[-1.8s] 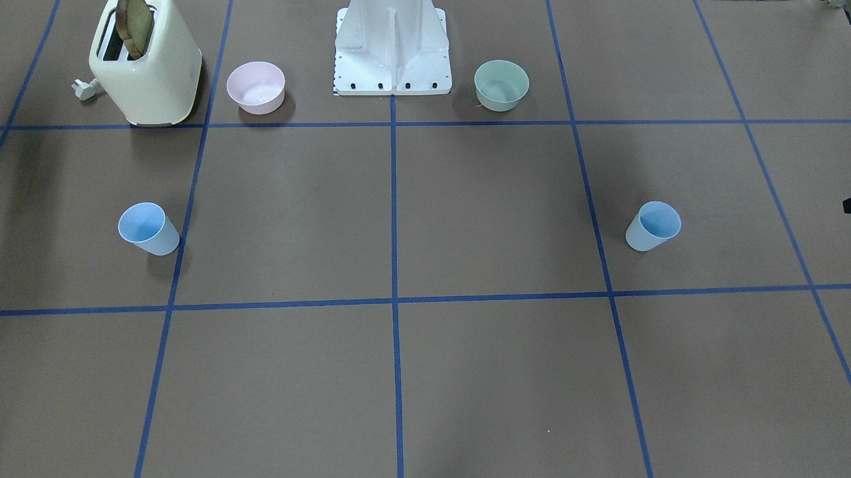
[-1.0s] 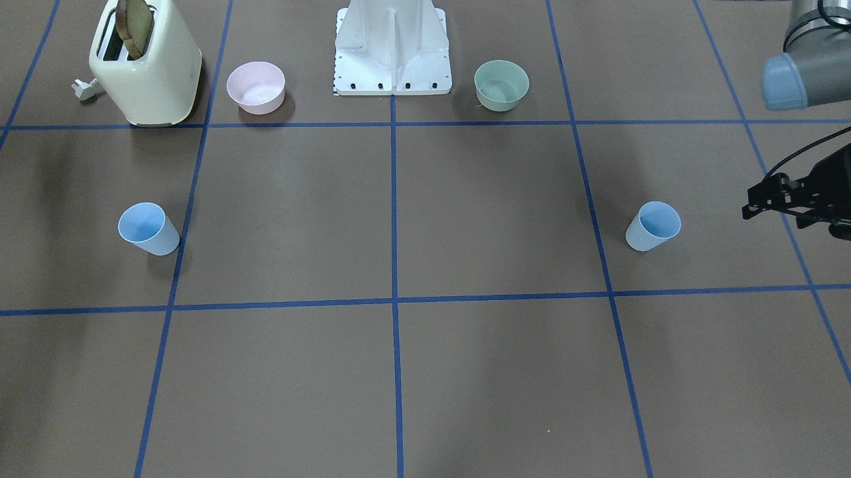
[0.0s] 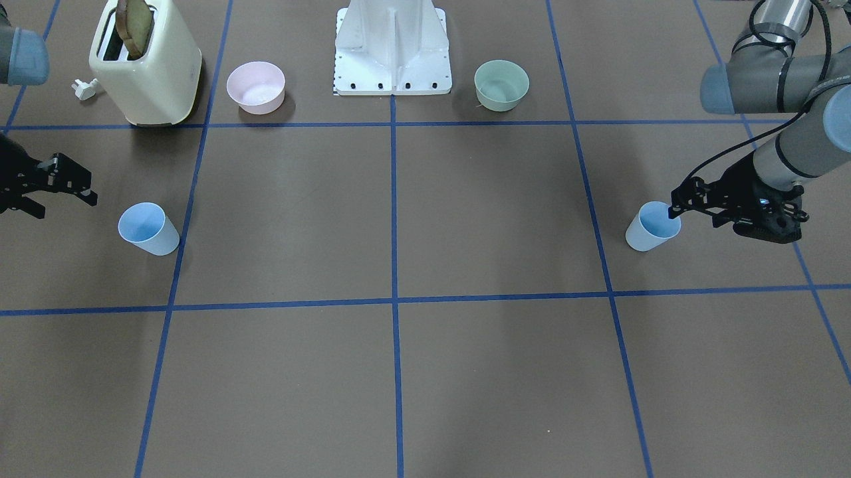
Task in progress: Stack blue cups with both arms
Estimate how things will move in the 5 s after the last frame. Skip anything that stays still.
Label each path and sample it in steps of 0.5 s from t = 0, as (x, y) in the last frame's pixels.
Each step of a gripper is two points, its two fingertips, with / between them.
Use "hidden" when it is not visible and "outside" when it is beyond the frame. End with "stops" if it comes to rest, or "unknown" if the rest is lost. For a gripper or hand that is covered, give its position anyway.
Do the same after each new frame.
light blue cup: (653, 226) (651, 225) (648, 224) (638, 223) (590, 222) (541, 220) (493, 218) (450, 205) (419, 198) (407, 202) (396, 206)
robot's left gripper: (712, 223)/(671, 214) (693, 221)/(662, 214) (685, 229)/(661, 223) (666, 224)/(663, 224) (645, 230)/(644, 230) (582, 228)/(581, 228) (512, 214)/(511, 214) (460, 197)/(459, 197) (437, 194)/(436, 194) (422, 197)/(421, 197) (417, 200)/(415, 200)
robot's right gripper: (95, 202)/(46, 214) (106, 203)/(58, 215) (112, 203)/(64, 215) (113, 203)/(65, 215) (119, 206)/(73, 218) (129, 212)/(86, 224) (134, 221)/(94, 232) (140, 227)/(102, 237) (143, 228)/(113, 236) (134, 233)/(128, 234) (141, 236)/(139, 237)

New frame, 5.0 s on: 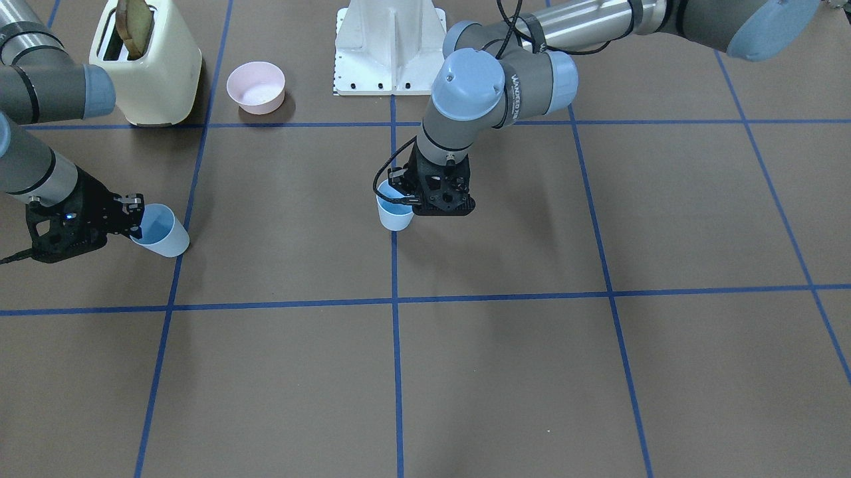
light blue cup: (160, 230) (176, 234) (194, 239) (236, 227) (278, 216) (320, 204) (362, 190) (385, 186) (388, 189) (388, 190) (390, 208)
robot's left gripper: (417, 200)/(416, 200) (413, 203)/(412, 203) (412, 209)/(411, 209) (417, 208)/(402, 208) (446, 206)/(399, 203) (520, 220)/(472, 214) (580, 227)/(529, 218) (590, 228)/(539, 219) stops
robot's right gripper: (139, 236)/(138, 236) (153, 244)/(152, 244) (170, 246)/(168, 246) (197, 243)/(196, 244) (239, 231)/(237, 232) (298, 212)/(297, 212) (348, 191)/(347, 192) (368, 191)/(367, 191) (368, 196)/(367, 196) (370, 196)/(367, 196) (383, 200)/(351, 209)

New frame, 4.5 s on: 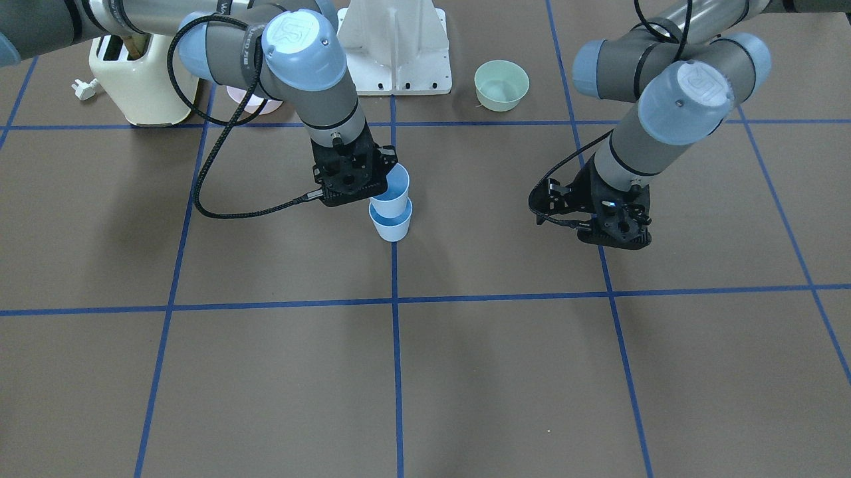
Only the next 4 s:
light blue cup: (388, 190) (391, 209) stops
robot's left gripper: (590, 227)/(540, 219) (589, 227)/(539, 219) (596, 229)/(545, 220) (652, 239)/(600, 225) (750, 254)/(696, 236) (822, 256)/(767, 239) outside/(805, 233) outside/(815, 220) outside/(819, 211)
robot's right gripper: (370, 196)/(367, 197) (383, 201)/(349, 211) (329, 237)/(272, 249) (221, 280)/(159, 285) (52, 296)/outside outside outside outside outside

